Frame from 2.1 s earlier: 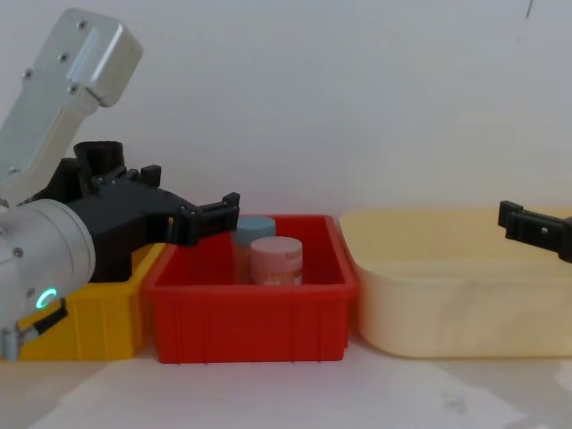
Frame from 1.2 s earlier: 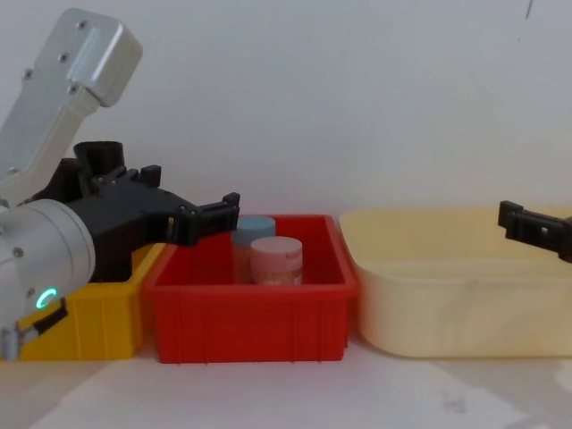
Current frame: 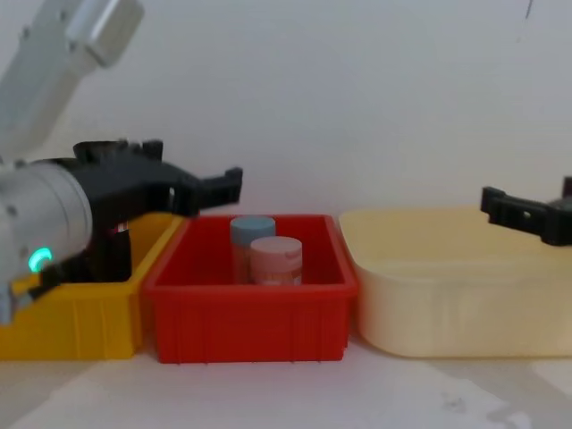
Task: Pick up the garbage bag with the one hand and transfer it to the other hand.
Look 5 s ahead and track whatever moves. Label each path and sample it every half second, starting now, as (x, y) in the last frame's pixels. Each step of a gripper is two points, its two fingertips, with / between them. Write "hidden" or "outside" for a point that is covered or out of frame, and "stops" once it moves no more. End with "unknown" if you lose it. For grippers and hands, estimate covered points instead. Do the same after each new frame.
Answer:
left gripper: (237, 186)/(156, 154) (140, 106)/(54, 78) (88, 121)/(29, 97) (35, 136)/(5, 117) (71, 170)/(4, 152) (100, 202)/(43, 186) (114, 212)/(59, 196) (118, 214)/(62, 198) (119, 215)/(63, 199) (119, 215)/(64, 199) (109, 215)/(82, 206)
right gripper: (485, 203)/(568, 189) (385, 145)/(459, 131) (318, 147)/(386, 134) (250, 150)/(314, 137) (229, 160)/(290, 148) (225, 171)/(277, 160) (224, 188)/(274, 176) (223, 222)/(270, 208) (228, 245)/(272, 229) (236, 263)/(276, 244) (242, 265)/(259, 254)

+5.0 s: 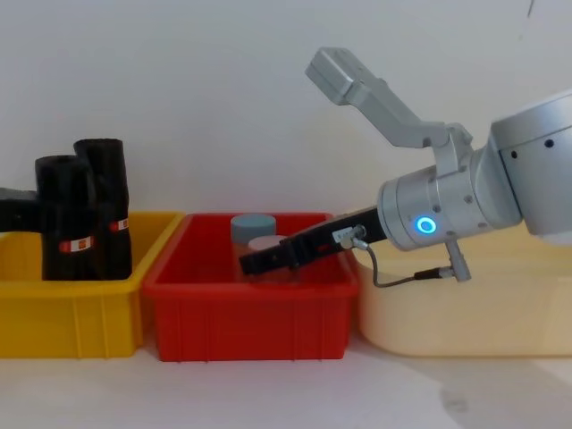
black garbage bag roll: (70, 248) (71, 248) (73, 240) (87, 190) (136, 106) (238, 77) (352, 76) (414, 76) (426, 76) (439, 75) (443, 75)
pink-lidded toothpick jar: (274, 283) (273, 283) (273, 275) (279, 227) (338, 154) (439, 140) (497, 183) (495, 263) stops
left gripper: (109, 215)/(82, 206) (104, 215)/(89, 208) (105, 208)/(90, 201) (116, 158)/(102, 151) (164, 71)/(151, 66) (263, 36)/(253, 35) (377, 35)/(366, 35) (440, 35)/(429, 36) (453, 34)/(442, 36) (467, 34)/(456, 36) (470, 34)/(459, 36)
right gripper: (242, 265)/(259, 254) (243, 265)/(256, 256) (242, 257)/(255, 248) (248, 208)/(261, 201) (309, 135)/(322, 130) (410, 121)/(420, 118) (469, 149)/(487, 142) (472, 159)/(530, 137) (462, 147)/(514, 124) (451, 136)/(498, 111) (432, 136)/(487, 112)

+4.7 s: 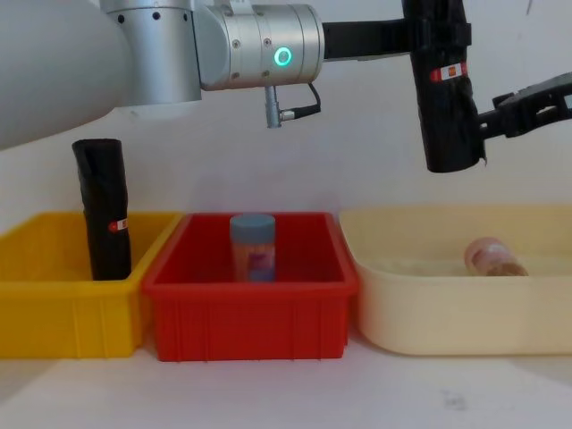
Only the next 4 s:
black garbage bag roll: (442, 75) (443, 75) (443, 75) (437, 76) (435, 76) (454, 76) (495, 79) (551, 195) (564, 227)
pink-lidded toothpick jar: (495, 263) (495, 263) (495, 263) (495, 263) (495, 263) (495, 263) (495, 263) (484, 263) (489, 263)
left gripper: (469, 34)/(459, 36) (470, 34)/(459, 36) (471, 34)/(459, 36) (471, 34)/(459, 36) (474, 33)/(459, 36) (481, 32)/(455, 35) (489, 30)/(451, 33) stops
right gripper: (444, 134)/(496, 109) (424, 137)/(482, 114) (399, 138)/(446, 119) (400, 133)/(416, 127) (397, 133)/(411, 128) (416, 132)/(429, 127) (457, 134)/(469, 129) (513, 146)/(546, 132) (538, 153)/(570, 136)

